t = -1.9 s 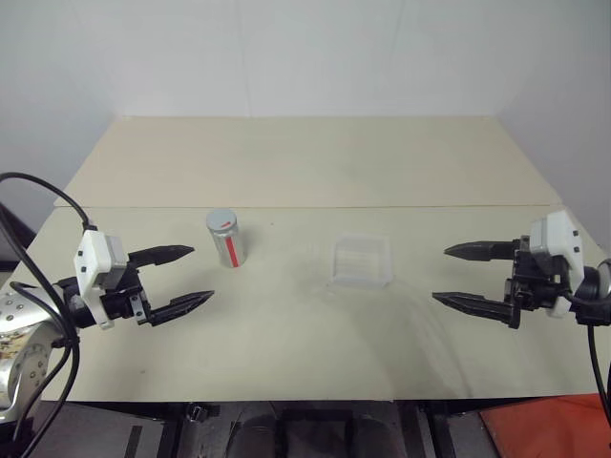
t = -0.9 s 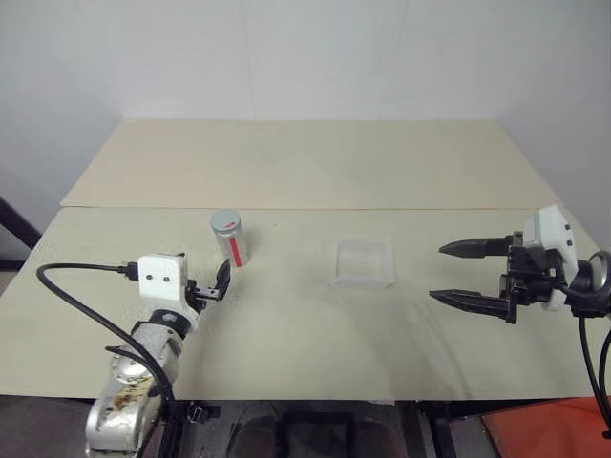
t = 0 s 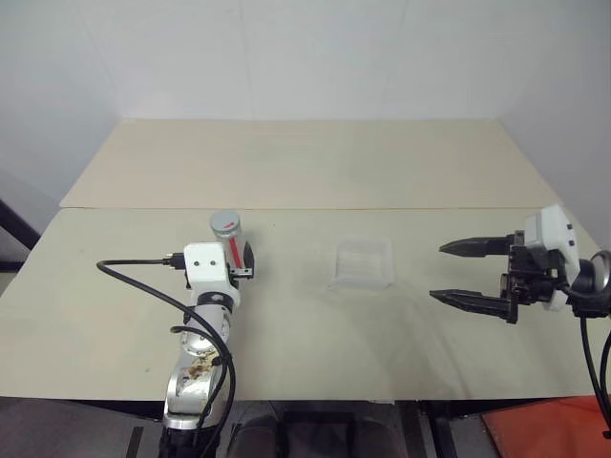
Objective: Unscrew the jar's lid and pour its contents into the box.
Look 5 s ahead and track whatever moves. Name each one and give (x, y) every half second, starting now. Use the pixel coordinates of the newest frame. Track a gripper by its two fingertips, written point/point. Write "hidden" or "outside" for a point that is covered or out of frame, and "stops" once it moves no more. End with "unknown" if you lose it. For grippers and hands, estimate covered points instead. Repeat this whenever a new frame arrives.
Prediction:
silver jar with red stripe: (228, 242) (231, 240) (234, 238) (235, 237) (242, 236) (256, 248) (268, 266) stops
grey lid with red mark: (222, 220) (226, 219) (229, 217) (230, 216) (237, 214) (253, 224) (266, 246) stops
left gripper: (203, 244)/(247, 240) (205, 240)/(247, 238) (210, 234)/(251, 232) (218, 229)/(254, 228) (230, 224)/(259, 229) (253, 228)/(272, 248) (271, 246)/(280, 274) (267, 248)/(281, 278) (252, 247)/(272, 279) (240, 245)/(270, 272) (247, 257)/(286, 276)

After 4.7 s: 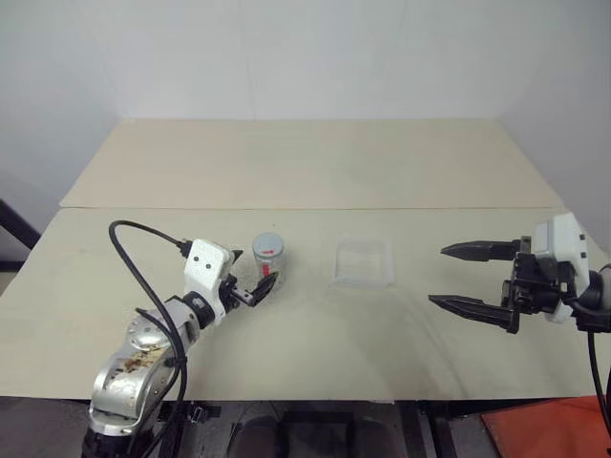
silver jar with red stripe: (272, 265) (272, 265) (272, 265) (272, 265) (272, 265) (270, 259) (257, 230) (280, 230) (302, 230) (305, 233) (302, 237)
grey lid with red mark: (270, 245) (270, 245) (270, 245) (270, 245) (271, 245) (268, 238) (253, 206) (276, 203) (300, 201) (303, 203) (299, 207)
left gripper: (243, 251)/(278, 273) (250, 261)/(292, 278) (252, 252)/(293, 260) (256, 247)/(298, 256) (259, 246)/(298, 253) (264, 235)/(290, 242) (269, 204)/(284, 224) (295, 206)/(306, 229) (322, 208)/(329, 234) (326, 212)/(331, 238) (323, 217)/(328, 245)
right gripper: (440, 251)/(428, 297) (440, 251)/(428, 296) (441, 249)/(428, 295) (444, 247)/(430, 293) (445, 248)/(431, 294) (442, 244)/(428, 291) (412, 222)/(397, 269) (366, 203)/(348, 244) (319, 183)/(299, 219) (302, 182)/(289, 217) (290, 185)/(290, 224)

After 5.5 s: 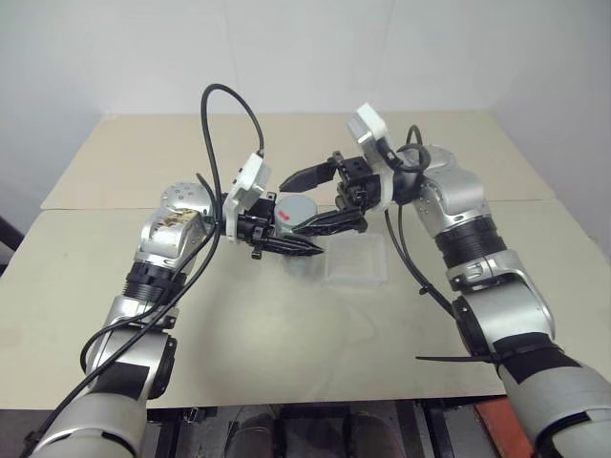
silver jar with red stripe: (299, 241) (299, 233) (298, 224) (297, 219) (291, 222) (287, 224) (297, 222) (297, 222) (294, 221) (294, 221) (289, 220)
grey lid with red mark: (296, 212) (296, 203) (296, 194) (295, 191) (289, 194) (285, 196) (295, 195) (295, 195) (293, 194) (292, 194) (287, 192)
left gripper: (321, 222)/(325, 251) (320, 213)/(325, 240) (319, 205)/(324, 230) (318, 200)/(323, 224) (314, 203)/(317, 227) (311, 206)/(314, 228) (320, 203)/(325, 226) (319, 203)/(323, 226) (317, 202)/(322, 225) (317, 202)/(321, 225) (313, 203)/(316, 225)
right gripper: (279, 188)/(291, 230) (288, 181)/(289, 218) (293, 174)/(279, 206) (300, 170)/(278, 199) (328, 175)/(306, 202) (346, 176)/(326, 205) (298, 167)/(274, 201) (291, 167)/(267, 198) (297, 169)/(273, 200) (305, 170)/(283, 204) (353, 170)/(327, 196)

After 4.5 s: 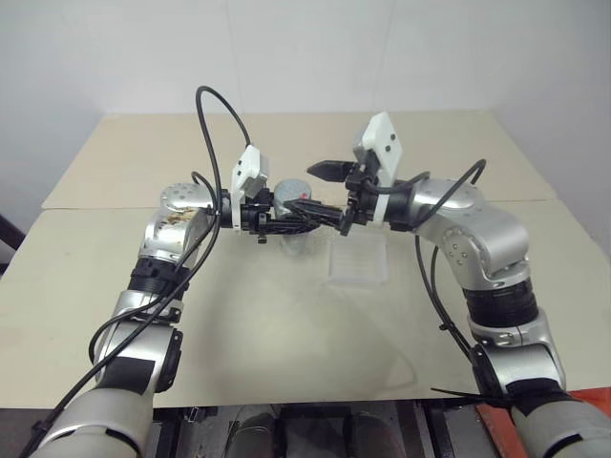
right gripper: (305, 170)/(283, 204) (353, 170)/(327, 196) (314, 169)/(291, 204) (299, 159)/(274, 194) (302, 159)/(277, 194) (311, 160)/(287, 196) (320, 161)/(298, 198) (297, 158)/(274, 197) (297, 162)/(273, 198) (307, 171)/(284, 205) (308, 164)/(285, 199)

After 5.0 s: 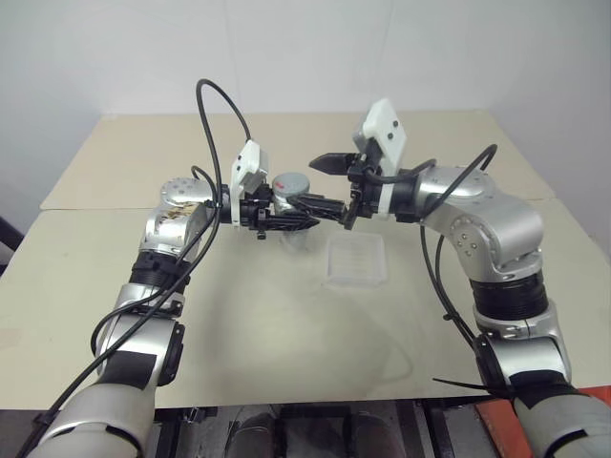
silver jar with red stripe: (293, 217) (294, 218) (294, 217) (294, 217) (294, 217) (294, 217) (288, 212) (298, 212) (317, 202) (348, 176) (366, 204)
grey lid with red mark: (290, 185) (292, 186) (293, 183) (292, 186) (293, 186) (299, 172) (409, 194) (434, 260) (442, 263) (448, 265) (449, 265)
left gripper: (315, 198)/(320, 221) (316, 199)/(321, 222) (316, 199)/(320, 222) (315, 199)/(320, 221) (315, 199)/(320, 221) (316, 199)/(320, 223) (310, 196)/(315, 218) (318, 196)/(325, 219) (331, 191)/(344, 211) (367, 165)/(379, 176) (385, 193)/(393, 211)
right gripper: (308, 164)/(285, 199) (301, 173)/(280, 209) (302, 171)/(280, 205) (303, 168)/(281, 199) (301, 169)/(280, 197) (304, 159)/(287, 182) (410, 185)/(393, 199) (433, 248)/(415, 262) (446, 247)/(425, 274) (451, 250)/(433, 279) (456, 243)/(434, 271)

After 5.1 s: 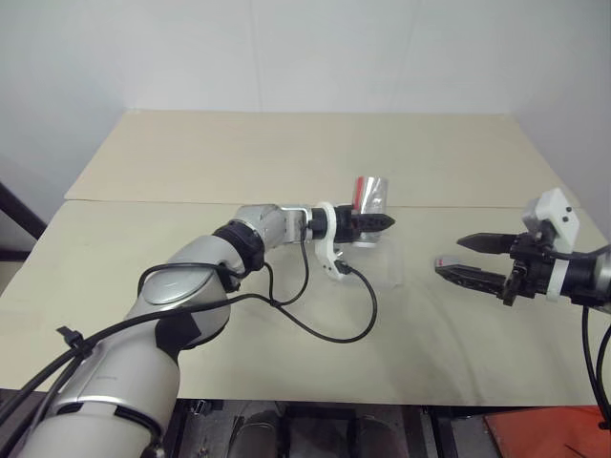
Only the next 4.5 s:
silver jar with red stripe: (368, 212) (351, 189) (332, 163) (313, 136) (358, 169) (367, 188) (313, 150) (285, 204) (314, 187) (368, 205)
left gripper: (388, 201)/(395, 221) (367, 177)/(377, 190) (345, 148)/(357, 154) (322, 119)/(336, 117) (367, 159)/(384, 167) (374, 179)/(391, 190) (319, 131)/(338, 132) (279, 188)/(301, 198) (312, 183)/(331, 193) (370, 201)/(389, 219)
right gripper: (456, 241)/(434, 269) (454, 240)/(432, 268) (452, 238)/(430, 265) (450, 236)/(428, 262) (452, 235)/(428, 261) (453, 233)/(428, 260) (450, 231)/(426, 258) (443, 231)/(420, 257) (440, 227)/(417, 254) (442, 225)/(418, 251)

